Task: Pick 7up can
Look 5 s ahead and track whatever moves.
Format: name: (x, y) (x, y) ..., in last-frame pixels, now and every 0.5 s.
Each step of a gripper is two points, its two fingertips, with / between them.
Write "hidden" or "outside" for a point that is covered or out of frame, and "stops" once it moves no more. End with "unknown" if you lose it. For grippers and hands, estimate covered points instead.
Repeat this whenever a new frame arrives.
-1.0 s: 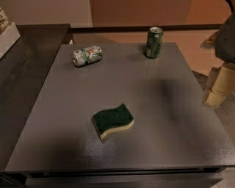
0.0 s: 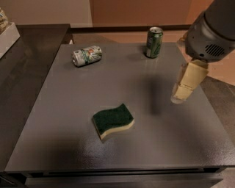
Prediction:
silver and green 7up can: (87, 56) (87, 56) (87, 56) (87, 56) (87, 56) (87, 56) (87, 56) (87, 56) (87, 56) (82, 56) (80, 55)
robot gripper: (177, 101)/(179, 44) (149, 91)/(156, 43) (130, 83)/(140, 42) (117, 76)/(128, 41) (104, 68)/(116, 39) (98, 67)/(110, 40) (93, 68)/(104, 41) (89, 68)/(100, 43) (86, 66)/(96, 44) (84, 62)/(91, 47) (86, 59)/(91, 46)

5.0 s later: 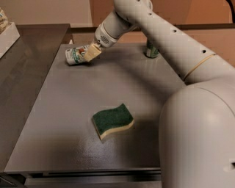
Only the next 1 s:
silver and green 7up can: (80, 55) (79, 51) (79, 46)
robot gripper: (86, 59)/(91, 46) (86, 57)/(91, 42) (87, 52)/(92, 36)

